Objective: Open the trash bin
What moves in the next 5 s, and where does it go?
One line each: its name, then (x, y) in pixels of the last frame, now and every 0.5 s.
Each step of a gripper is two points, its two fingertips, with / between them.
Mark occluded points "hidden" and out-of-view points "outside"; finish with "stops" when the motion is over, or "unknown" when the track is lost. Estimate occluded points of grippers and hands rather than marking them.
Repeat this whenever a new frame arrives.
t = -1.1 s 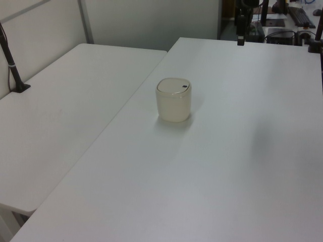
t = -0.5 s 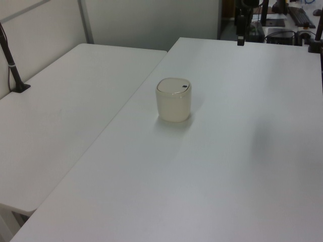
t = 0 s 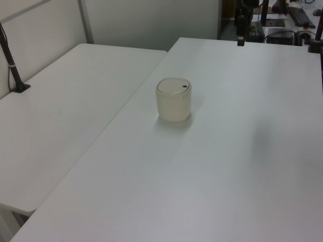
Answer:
gripper: (246, 35)/(241, 46) (247, 37)/(242, 47) (247, 37)/(242, 47) (246, 37)/(242, 47) (246, 34)/(241, 44) (235, 27)/(230, 37) (212, 31)/(205, 37) (192, 48)/(192, 48) (182, 61)/(182, 61) (181, 73)/(181, 73) (181, 84)/(181, 84)

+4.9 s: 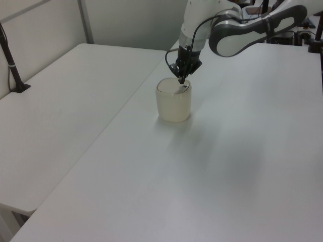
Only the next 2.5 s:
cream trash bin lid: (173, 85) (173, 86) (171, 83) (165, 77) (162, 73) (162, 73)
gripper: (181, 82)/(181, 82) (181, 86)/(181, 86) (181, 82)/(180, 83) (182, 58)/(182, 58) (200, 36)/(200, 36) (236, 27)/(236, 27)

